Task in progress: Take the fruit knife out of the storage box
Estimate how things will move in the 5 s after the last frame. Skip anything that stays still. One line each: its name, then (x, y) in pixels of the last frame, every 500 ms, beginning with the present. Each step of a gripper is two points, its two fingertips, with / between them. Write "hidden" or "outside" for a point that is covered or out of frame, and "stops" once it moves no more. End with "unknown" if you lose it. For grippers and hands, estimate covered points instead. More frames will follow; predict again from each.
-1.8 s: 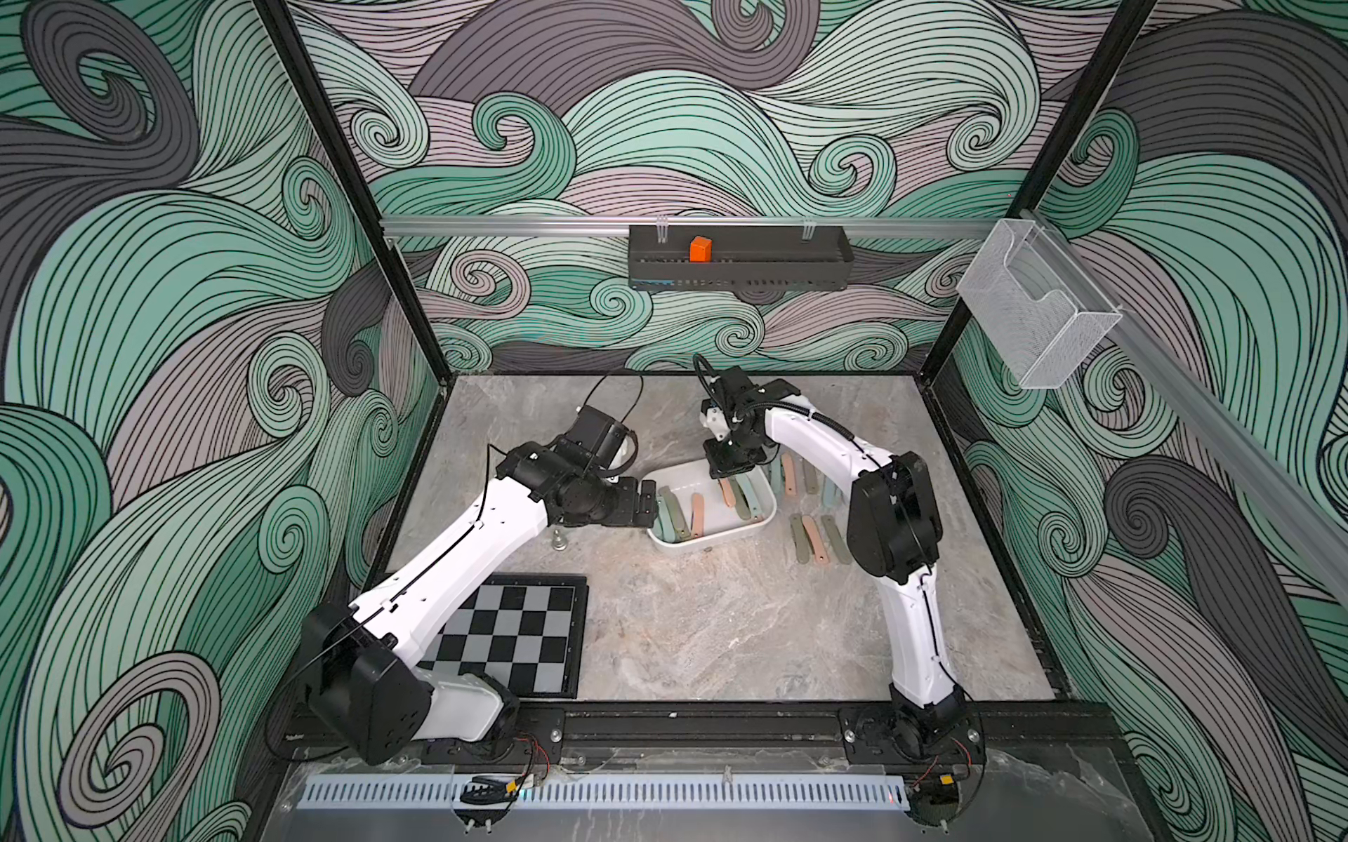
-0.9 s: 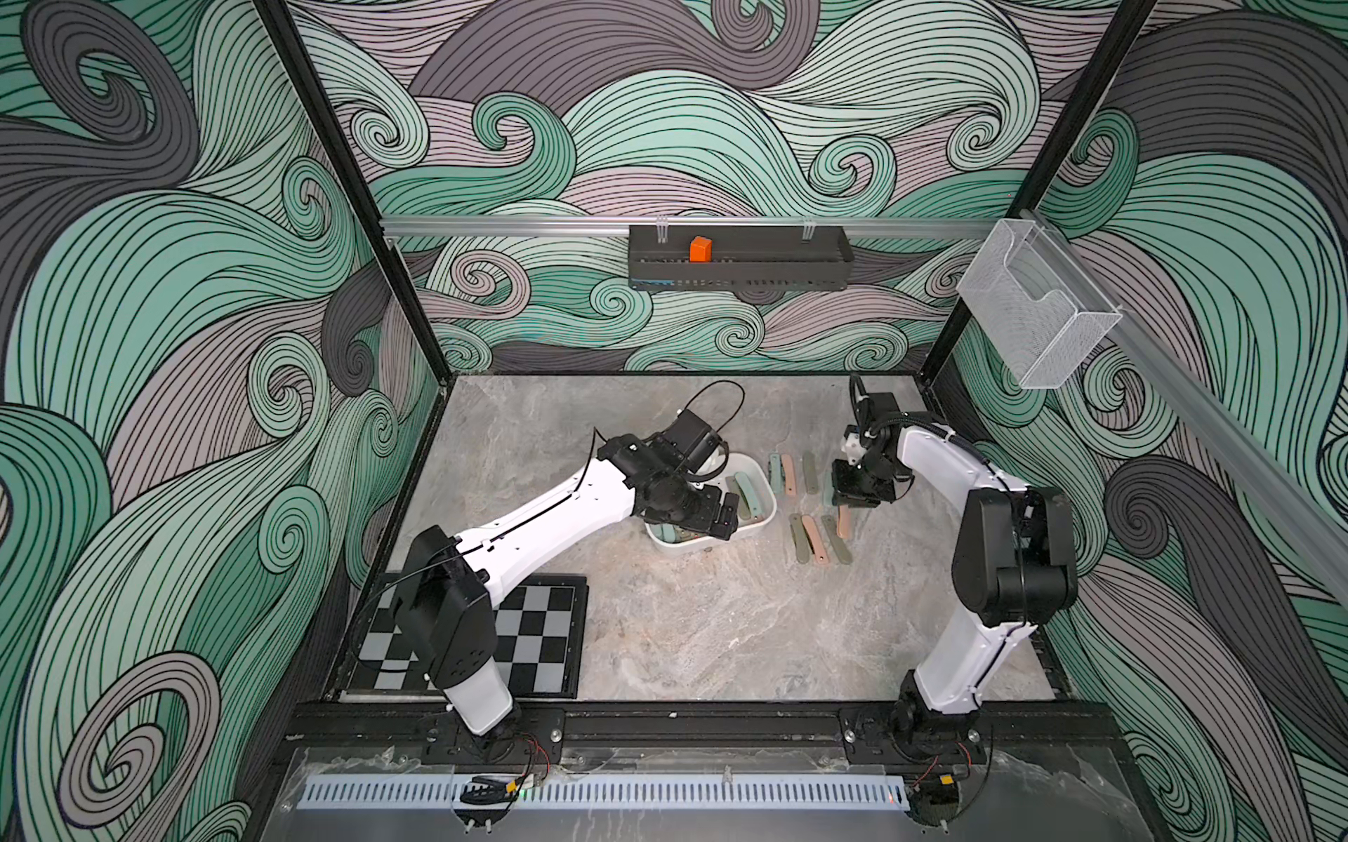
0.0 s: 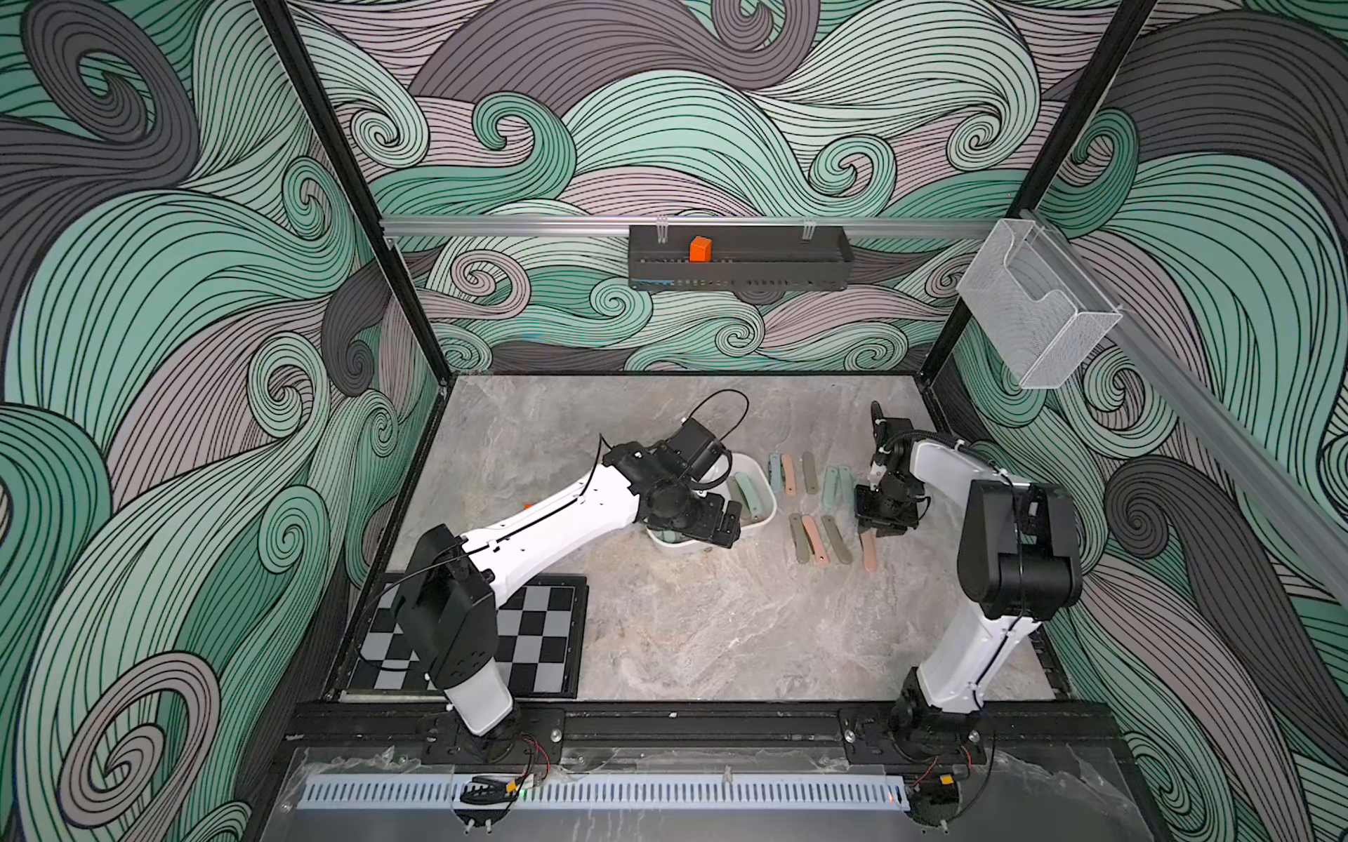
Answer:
pink fruit knife: hidden (697, 514) (697, 514) (698, 514) (699, 514) (703, 512) (704, 505) (719, 495) (749, 497) (779, 535) (790, 563)
robot's left gripper: (684, 524)/(737, 536) (643, 512)/(696, 518) (606, 520)/(660, 523) (584, 542)/(639, 540) (577, 549)/(633, 546) (580, 552)/(635, 550) (585, 544)/(640, 541) (598, 530)/(652, 528) (620, 524)/(673, 524) (649, 539)/(702, 546) (649, 547)/(703, 554)
robot's right gripper: (859, 531)/(877, 534) (801, 488)/(846, 488) (727, 460)/(772, 453) (699, 506)/(727, 499) (693, 505)/(718, 499) (697, 508)/(709, 505) (695, 502)/(705, 499) (706, 480)/(716, 477) (738, 473)/(748, 471) (775, 524)/(786, 523) (780, 553)/(791, 551)

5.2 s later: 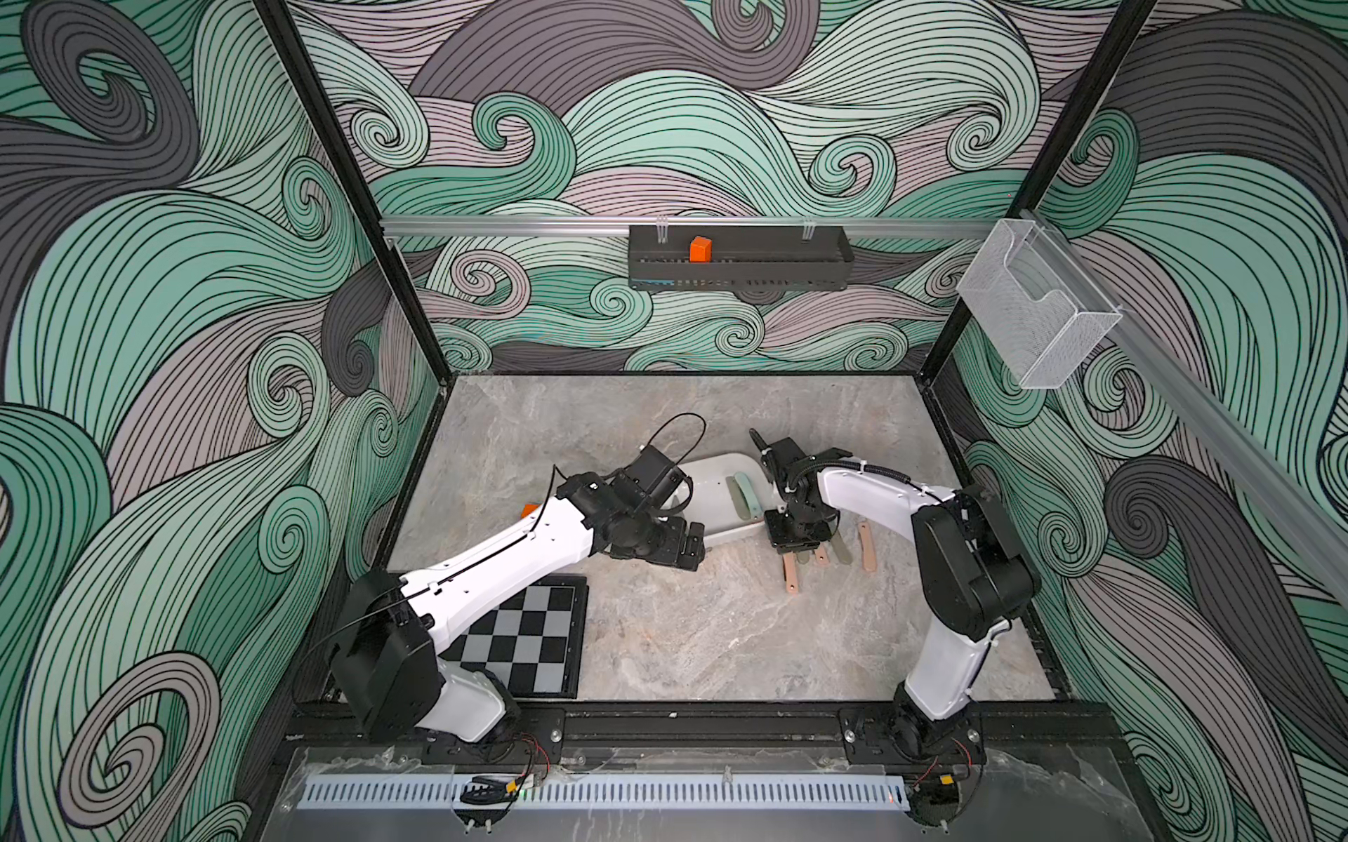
olive fruit knife: (739, 497) (739, 497) (739, 497) (739, 497) (738, 498) (733, 500) (732, 501) (733, 499) (735, 492) (760, 485) (804, 518)
robot's left gripper: (648, 548)/(702, 556) (650, 540)/(704, 549) (640, 516)/(695, 526) (614, 501)/(669, 505) (614, 510)/(668, 512) (613, 516)/(666, 518) (613, 517)/(666, 519) (611, 517)/(665, 519) (611, 513)/(664, 515) (621, 513)/(674, 516) (654, 525)/(706, 535)
robot's right gripper: (780, 551)/(792, 550) (781, 542)/(803, 539) (768, 485)/(796, 481) (732, 488)/(760, 483) (724, 505)/(745, 500) (716, 501)/(738, 497) (720, 502)/(734, 498) (724, 501)/(733, 498) (722, 491)/(731, 488) (744, 477)/(755, 475) (811, 504)/(823, 504)

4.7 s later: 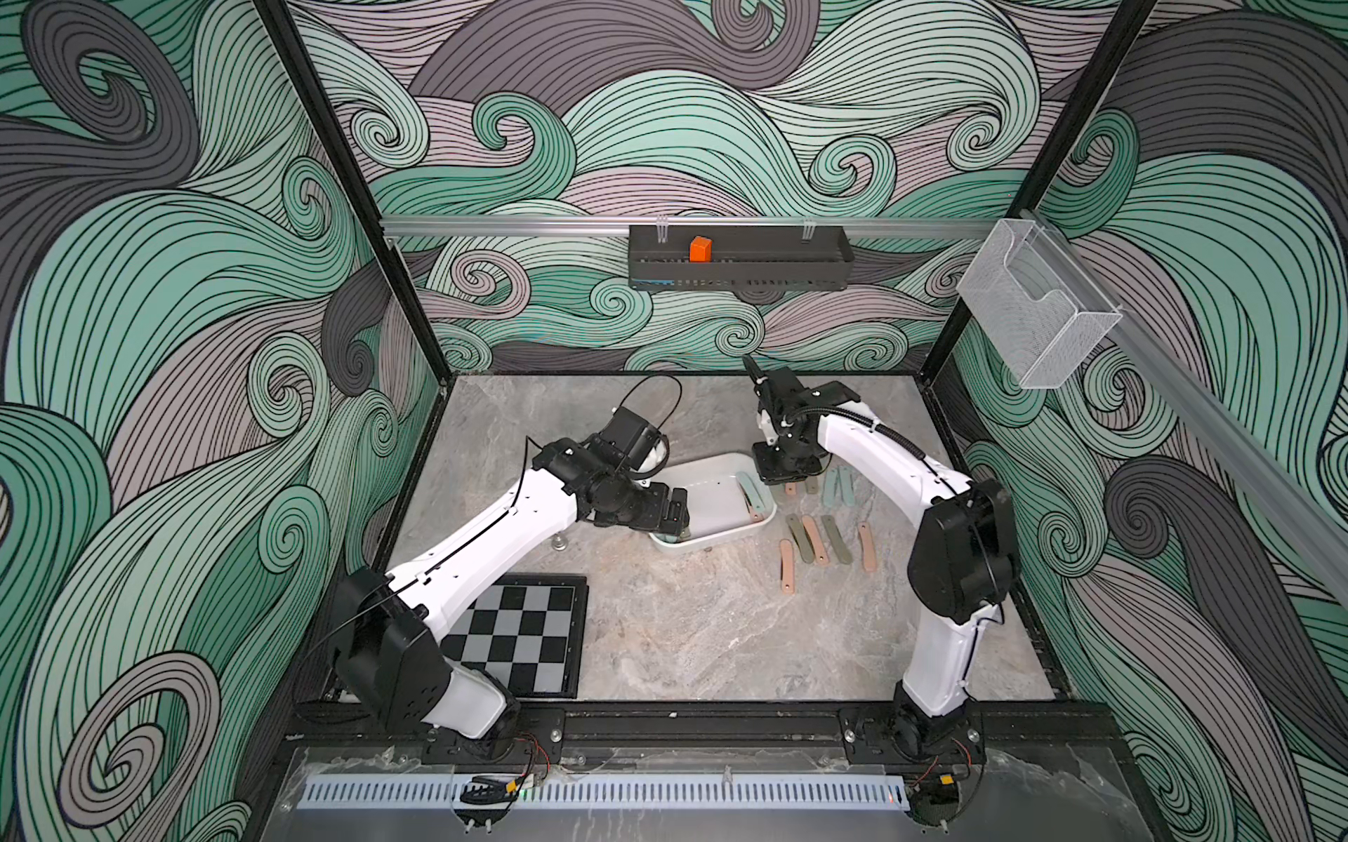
olive fruit knife: (781, 484) (819, 540) (832, 584) (829, 597) stops
robot's left gripper: (634, 517)/(687, 523) (662, 531)/(715, 542) (665, 549)/(718, 561) (665, 547)/(718, 560) (655, 514)/(710, 525) (615, 503)/(669, 507) (599, 516)/(653, 517) stops
robot's right gripper: (767, 481)/(778, 479) (826, 539)/(838, 539) (829, 593)/(842, 596) (822, 590)/(843, 596) (781, 503)/(832, 508) (731, 488)/(771, 478) (728, 496)/(754, 485) (729, 499)/(750, 491) (730, 502)/(744, 497) (723, 506)/(738, 501) (724, 507)/(732, 504)

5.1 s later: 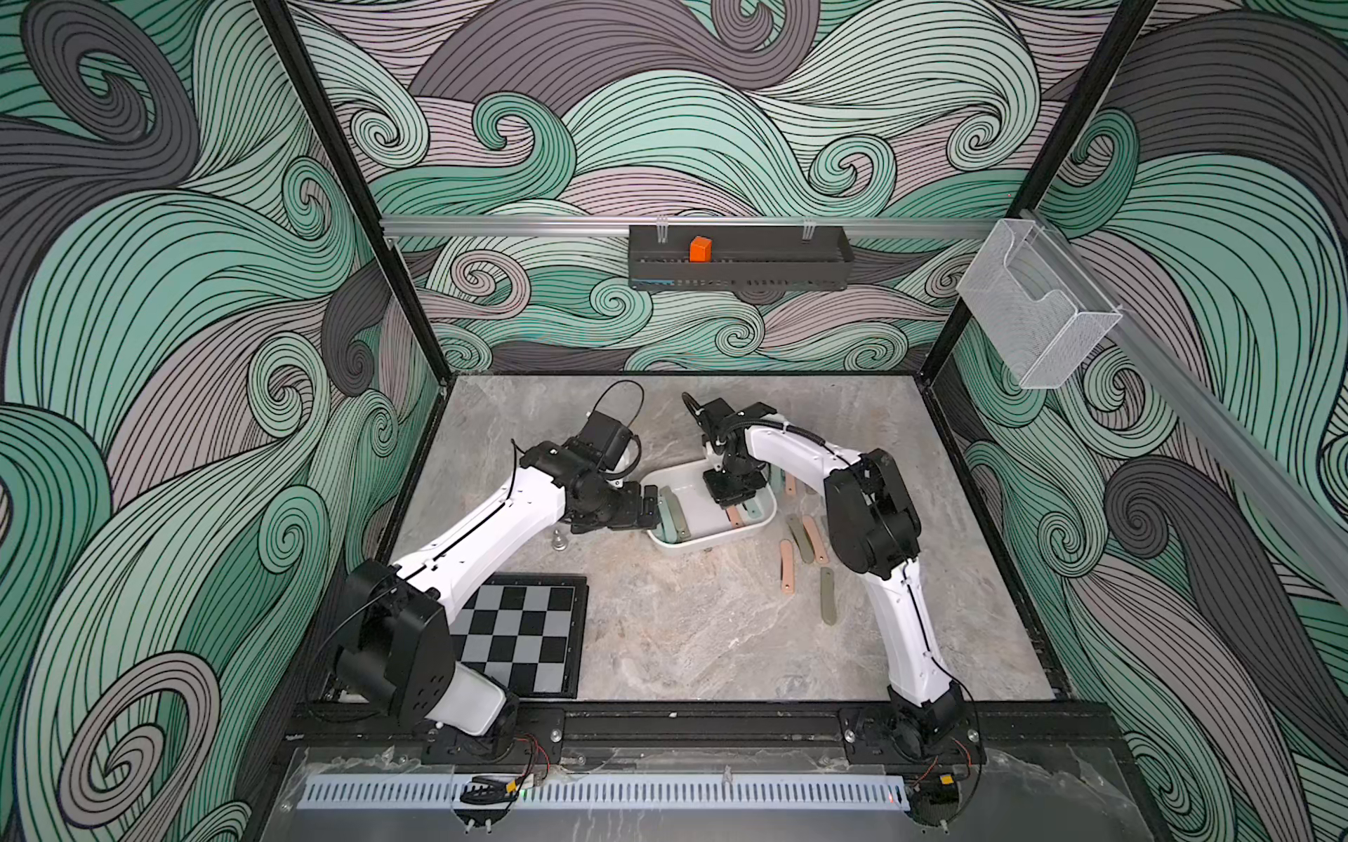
pink fruit knife: (731, 505) (729, 501) (741, 488) (810, 504) (853, 523) (857, 543) (855, 545) (853, 545) (853, 545) (853, 545) hidden
robot's left gripper: (605, 523)/(657, 519) (607, 511)/(659, 510) (615, 510)/(666, 509) (662, 512)/(714, 519) (674, 517)/(726, 527) (673, 518)/(724, 530) (669, 518)/(720, 531) (660, 515)/(712, 526) (633, 514)/(685, 521) (600, 525)/(654, 528) (591, 528)/(646, 529)
robot's right gripper: (723, 506)/(732, 504) (719, 495)/(728, 492) (732, 477)/(741, 475) (807, 478)/(817, 477) (859, 509)/(870, 510) (849, 536)/(859, 537) (848, 540)/(859, 541) (833, 514)/(857, 516) (754, 467)/(800, 461) (724, 497)/(748, 488) (728, 498)/(752, 490)

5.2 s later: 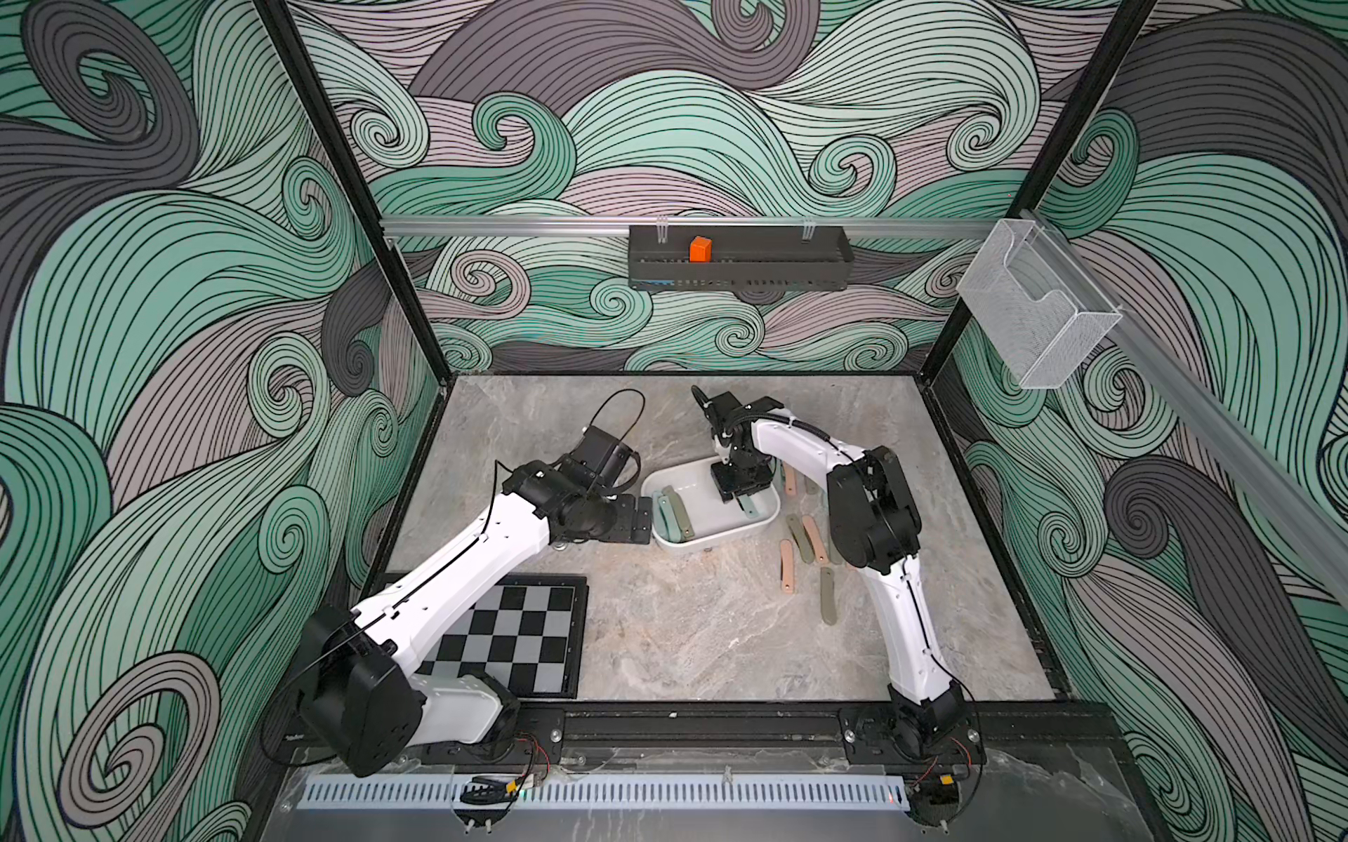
mint fruit knife: (744, 497) (740, 501) (721, 499) (702, 498) (698, 483) (737, 450) (764, 456) (758, 469) (756, 469) (756, 469) hidden
white storage box: (712, 501) (706, 503) (697, 503) (687, 503) stops
mint fruit knife: (666, 520) (662, 522) (653, 523) (644, 524) stops
robot's left gripper: (592, 525)/(648, 526) (599, 517)/(654, 518) (596, 518)/(651, 520) (581, 519)/(637, 521) (589, 512)/(644, 514) (618, 490)/(670, 489) (648, 491)/(699, 490) (646, 496)/(697, 494) (629, 514)/(680, 509) (626, 523)/(667, 510) (638, 518)/(661, 510)
robot's right gripper: (724, 501)/(746, 494) (729, 500)/(739, 497) (711, 504)/(720, 500) (688, 499)/(698, 496) (688, 483)/(698, 479) (732, 438)/(743, 437) (755, 459)/(765, 458) (746, 466)/(765, 465) (732, 452)/(772, 451) (740, 477)/(788, 476) (740, 481)/(789, 480)

